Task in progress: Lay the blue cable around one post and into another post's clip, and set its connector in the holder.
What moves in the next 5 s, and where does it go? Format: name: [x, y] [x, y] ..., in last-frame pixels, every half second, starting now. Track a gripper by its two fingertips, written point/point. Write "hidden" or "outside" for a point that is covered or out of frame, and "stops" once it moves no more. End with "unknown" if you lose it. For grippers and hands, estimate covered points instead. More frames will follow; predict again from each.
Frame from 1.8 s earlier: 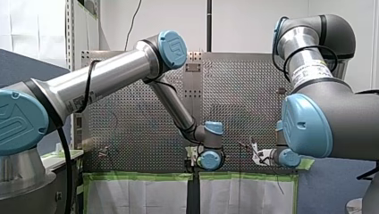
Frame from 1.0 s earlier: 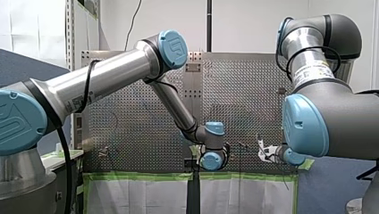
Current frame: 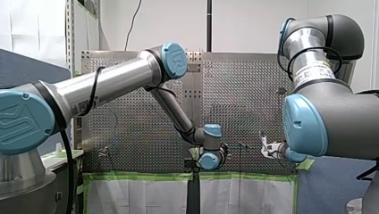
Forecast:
left gripper: [226, 146]/[226, 157] [224, 147]/[223, 157] [221, 146]/[220, 156] [220, 145]/[220, 156] [222, 146]/[221, 157] [225, 148]/[223, 159] [228, 150]/[225, 161] [232, 150]/[229, 162] [235, 146]/[231, 158] stops

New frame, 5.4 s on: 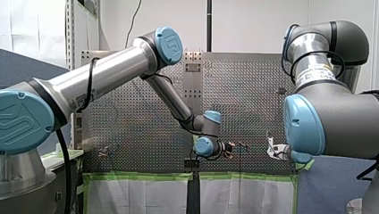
left gripper: [235, 145]/[232, 157] [231, 139]/[229, 151] [222, 123]/[220, 135] [217, 111]/[216, 124] [210, 107]/[208, 121] [188, 102]/[188, 114] [175, 93]/[176, 105] [162, 89]/[163, 102] [147, 85]/[149, 96] [135, 85]/[138, 95] [127, 85]/[131, 93]

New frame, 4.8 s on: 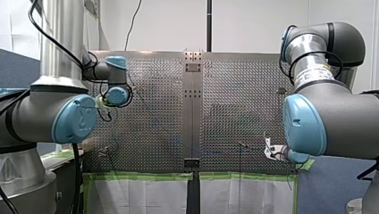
thin blue cable: [162, 125] [162, 125] [162, 125] [162, 125] [162, 125] [161, 126] [161, 126] [161, 126] [164, 123] [168, 118] [172, 114]
left gripper: [130, 85]/[133, 93] [124, 85]/[127, 93] [118, 86]/[121, 93] [117, 87]/[120, 95] [114, 87]/[118, 95] [115, 87]/[119, 95] stops
right gripper: [269, 150]/[269, 153] [269, 150]/[269, 153] [268, 150]/[269, 153] [268, 150]/[269, 153] [268, 150]/[269, 153] [268, 150]/[269, 153] [268, 151]/[268, 154] [268, 151]/[268, 154] [269, 141]/[269, 144] [268, 127]/[269, 130] [265, 111]/[265, 114]

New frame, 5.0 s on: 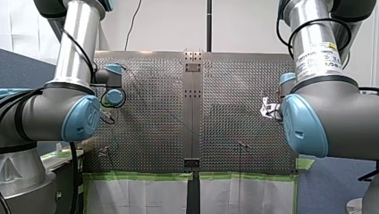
right gripper: [265, 112]/[265, 115] [264, 96]/[264, 98] [265, 91]/[266, 94] [268, 90]/[268, 93] [270, 90]/[270, 93] [273, 88]/[274, 91] [276, 89]/[277, 92] stops

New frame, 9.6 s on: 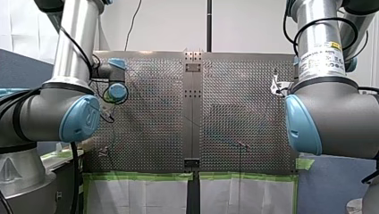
left gripper: [119, 86]/[123, 92] [118, 84]/[122, 91] [115, 82]/[120, 89] [113, 73]/[118, 79] [112, 54]/[117, 59] [112, 41]/[118, 45] [114, 47]/[121, 50] [115, 53]/[121, 54] [115, 54]/[120, 55] stops

